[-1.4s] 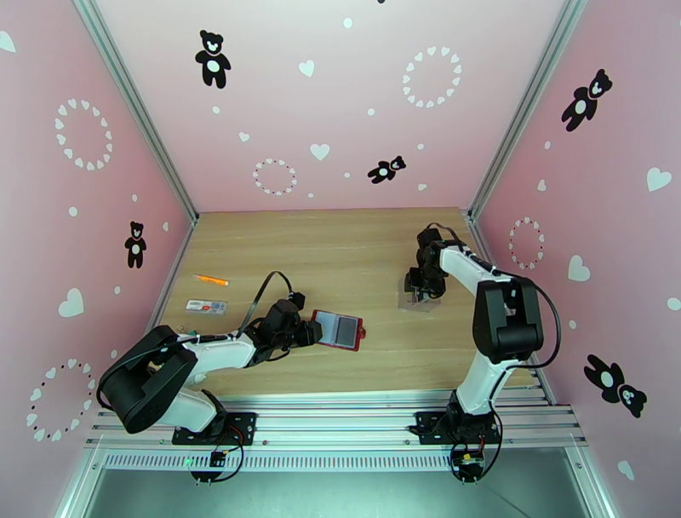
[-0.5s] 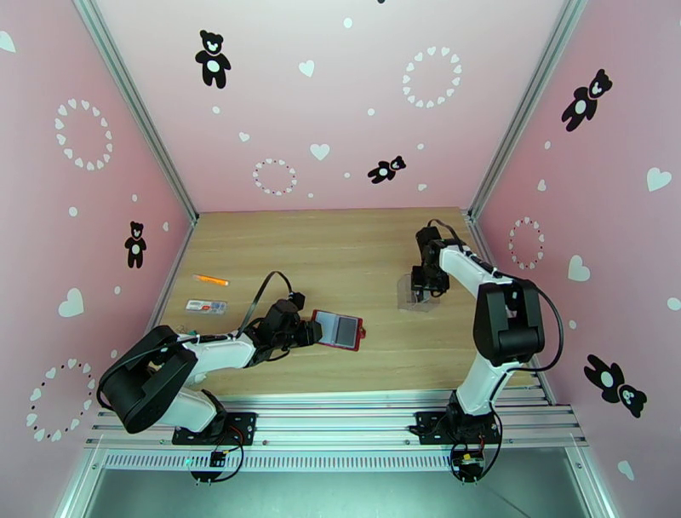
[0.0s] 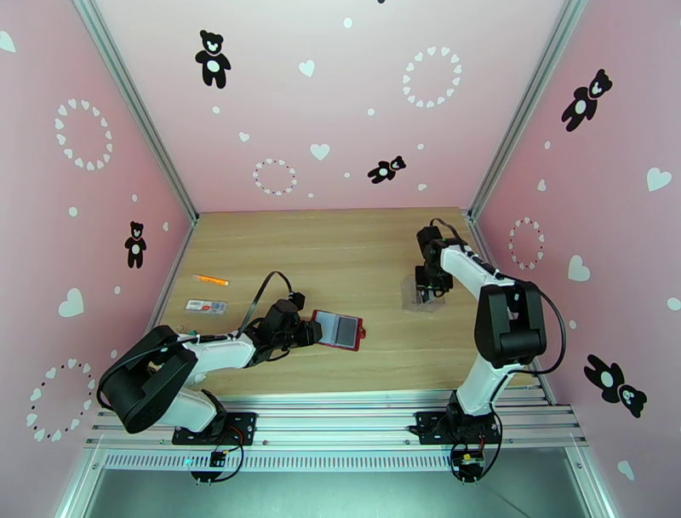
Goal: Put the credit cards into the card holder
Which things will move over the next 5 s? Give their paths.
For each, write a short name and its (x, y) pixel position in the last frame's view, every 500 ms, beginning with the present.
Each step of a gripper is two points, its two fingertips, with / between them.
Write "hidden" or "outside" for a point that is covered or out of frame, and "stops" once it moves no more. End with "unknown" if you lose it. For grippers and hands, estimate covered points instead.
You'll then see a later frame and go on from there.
black credit card: (421, 291) (425, 291) (428, 291) (431, 291) (426, 290) (382, 306) (353, 323) (342, 327) stops
right gripper: (420, 291)/(425, 291) (424, 291)/(428, 291) (427, 290)/(431, 290) (429, 289)/(434, 289) (424, 288)/(429, 288) (383, 303)/(386, 306) (355, 319)/(357, 322) (343, 323)/(345, 326) stops

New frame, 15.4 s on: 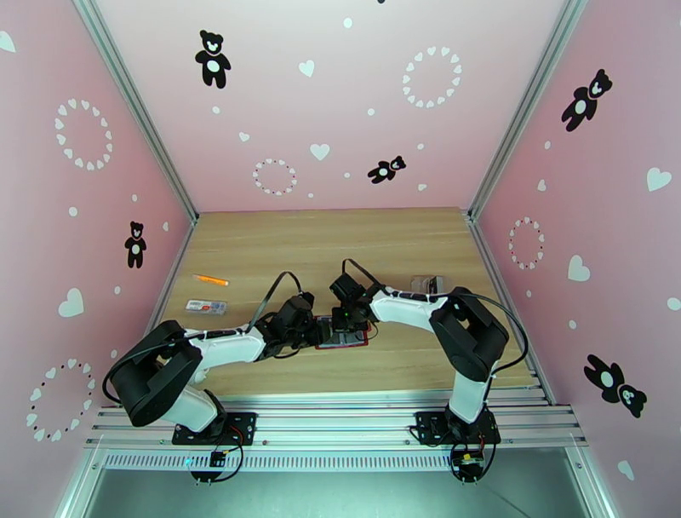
black credit card: (331, 330) (333, 328) (345, 328) (352, 328) stops
left gripper: (330, 329)/(330, 335) (334, 327)/(334, 333) (347, 319)/(347, 325) (349, 319)/(349, 324) (332, 329)/(332, 334) (315, 339)/(315, 344) stops
right gripper: (334, 327)/(338, 330) (338, 328)/(343, 331) (361, 324)/(365, 327) (384, 317)/(387, 320) (406, 304)/(411, 306) (429, 292)/(435, 293) stops

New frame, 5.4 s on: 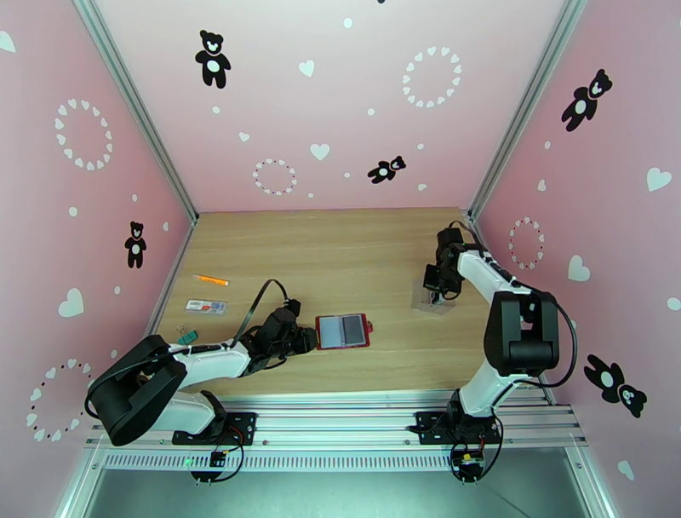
black credit card: (434, 292) (403, 303) (372, 315) (347, 324) (346, 325) (347, 326) (348, 327) stops
right gripper: (432, 290)/(435, 291) (403, 301)/(406, 303) (374, 312)/(377, 315) (351, 321)/(353, 324) (351, 321)/(353, 325) (352, 322)/(354, 326) (352, 323)/(355, 327) (353, 324)/(355, 327) stops

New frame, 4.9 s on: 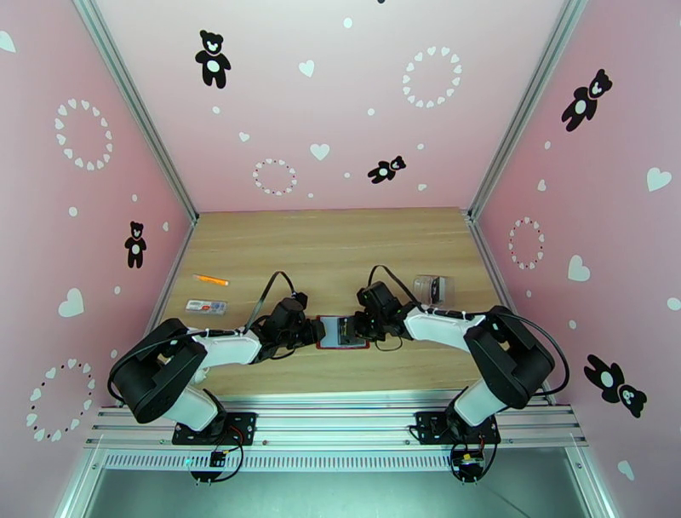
black credit card: (348, 331) (348, 331) (345, 331) (343, 331) (342, 331) (339, 332) (333, 333) stops
right gripper: (349, 326)/(351, 330) (346, 326)/(349, 330) (340, 327)/(343, 331) (338, 327)/(341, 331) (339, 326)/(342, 330) (336, 327)/(339, 331) (332, 328)/(336, 331) stops

